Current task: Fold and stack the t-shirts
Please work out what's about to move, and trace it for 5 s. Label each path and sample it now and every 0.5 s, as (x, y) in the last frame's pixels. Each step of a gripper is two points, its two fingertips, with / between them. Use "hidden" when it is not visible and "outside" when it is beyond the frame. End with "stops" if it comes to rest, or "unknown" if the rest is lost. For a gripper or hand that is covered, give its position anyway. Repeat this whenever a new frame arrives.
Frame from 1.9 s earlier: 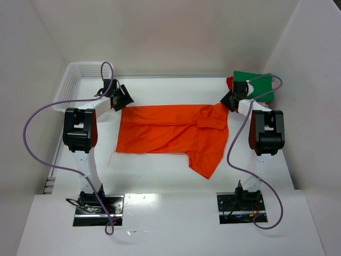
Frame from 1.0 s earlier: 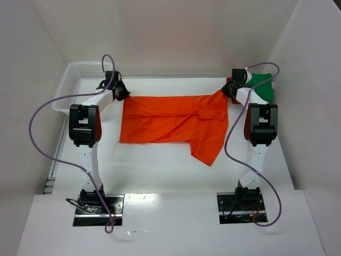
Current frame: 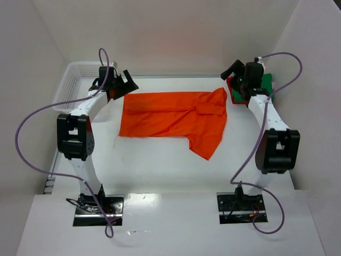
left gripper: (139, 88)/(115, 100) (133, 112)/(109, 126) (131, 117)/(108, 132) (130, 118)/(108, 133) (131, 119)/(108, 134) (130, 127)/(109, 140) (127, 131)/(113, 140) (125, 134)/(119, 138) (122, 136)/(121, 138) (120, 133)/(119, 135) (120, 128)/(119, 130)
right gripper: (221, 77)/(235, 91) (219, 114)/(237, 131) (209, 133)/(227, 149) (207, 141)/(221, 155) (210, 145)/(218, 154) (210, 145)/(213, 150) (213, 146)/(215, 150) (216, 146)/(217, 150) (222, 144)/(223, 148) (228, 138)/(229, 141) (227, 132)/(228, 135)

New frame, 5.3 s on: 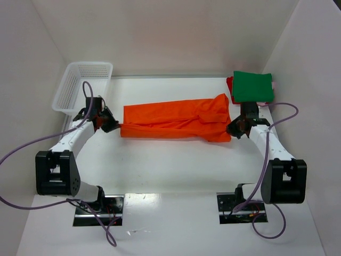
left gripper: (120, 125)/(119, 127) (123, 120)/(122, 122) (125, 115)/(124, 117) (128, 109)/(122, 114) (140, 100)/(119, 109) (160, 114)/(137, 118) (163, 121)/(142, 122) stops
right gripper: (226, 129)/(228, 131) (225, 120)/(226, 123) (223, 112)/(224, 114) (221, 102)/(225, 110) (223, 95)/(234, 107) (218, 109)/(229, 119) (215, 119)/(224, 128) (215, 117)/(221, 123) (216, 113)/(220, 117) (214, 109)/(222, 116) (217, 106)/(220, 110)

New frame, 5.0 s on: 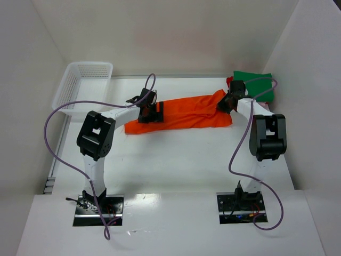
orange t-shirt: (180, 114) (179, 114) (179, 114) (179, 114) (179, 115) (182, 122) (187, 134) (187, 136) (180, 133) stops
left gripper: (163, 122)/(142, 123) (162, 121)/(141, 122) (162, 116)/(144, 121) (164, 106)/(151, 121) (164, 113)/(151, 123) (164, 137)/(148, 128) (176, 155)/(155, 148) (182, 160)/(160, 155) (189, 163)/(166, 157) (189, 158)/(166, 154) (188, 154)/(164, 150)
right gripper: (217, 106)/(220, 109) (212, 96)/(222, 105) (209, 92)/(224, 105) (210, 96)/(226, 110) (210, 96)/(226, 110) (210, 97)/(226, 111) (206, 104)/(222, 115) (198, 105)/(213, 114) (178, 98)/(193, 105) (184, 88)/(199, 96) (193, 78)/(209, 87)

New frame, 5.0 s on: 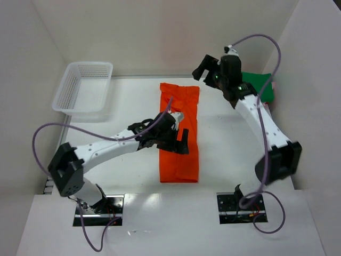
left gripper: (188, 154)/(164, 150) (170, 164)/(146, 164) (167, 168)/(144, 168) (169, 168)/(144, 169) (169, 172)/(145, 173) (169, 176)/(146, 175) (171, 177)/(148, 175) (170, 177)/(151, 176) (169, 177)/(155, 177) (163, 176)/(161, 177) (165, 164)/(162, 165)
right gripper: (193, 77)/(210, 87) (197, 129)/(217, 141) (196, 147)/(216, 160) (192, 153)/(212, 162) (190, 164)/(206, 169) (191, 171)/(203, 176) (193, 174)/(199, 177) (194, 174)/(198, 176) (194, 174)/(197, 176) (194, 173)/(196, 174) (190, 163)/(193, 164)

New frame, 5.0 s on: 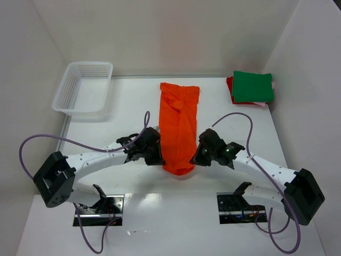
orange t-shirt: (178, 128) (177, 119) (177, 117) (177, 115) (177, 113) stops
left gripper: (165, 163)/(163, 164) (160, 141)/(158, 142) (163, 130)/(161, 131) (164, 125)/(161, 126) (164, 118)/(155, 121) (163, 116)/(151, 119) (162, 122)/(154, 124) (167, 130)/(162, 130) (169, 127)/(166, 127) (167, 119)/(165, 119) (167, 115)/(164, 115)
right gripper: (190, 162)/(192, 164) (191, 141)/(194, 142) (192, 130)/(194, 132) (191, 123)/(193, 124) (189, 118)/(195, 121) (190, 113)/(197, 117) (193, 111)/(199, 114) (187, 125)/(191, 126) (184, 122)/(187, 123) (183, 119)/(187, 121) (187, 116)/(190, 118)

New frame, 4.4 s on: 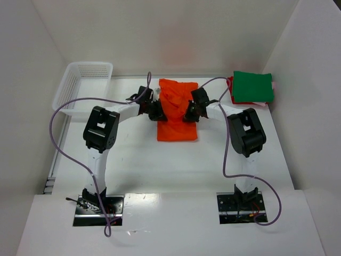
orange t-shirt: (177, 111) (178, 111) (178, 110) (178, 110) (178, 110) (178, 110) (178, 111) (176, 114) (171, 124) (165, 137) (161, 139)
left gripper: (167, 120)/(165, 120) (167, 115)/(164, 116) (167, 108)/(159, 110) (167, 113)/(150, 116) (166, 133)/(149, 135) (167, 135)/(153, 138) (165, 135)/(157, 137) (161, 140)/(159, 141) (158, 147)/(156, 148) (155, 148)/(153, 149) (149, 143)/(147, 145)
right gripper: (183, 120)/(186, 121) (186, 117)/(190, 118) (188, 108)/(195, 112) (189, 108)/(204, 116) (193, 125)/(209, 133) (193, 129)/(205, 135) (193, 134)/(199, 137) (193, 139)/(195, 140) (193, 144)/(195, 146) (191, 143)/(193, 144) (181, 130)/(183, 132)

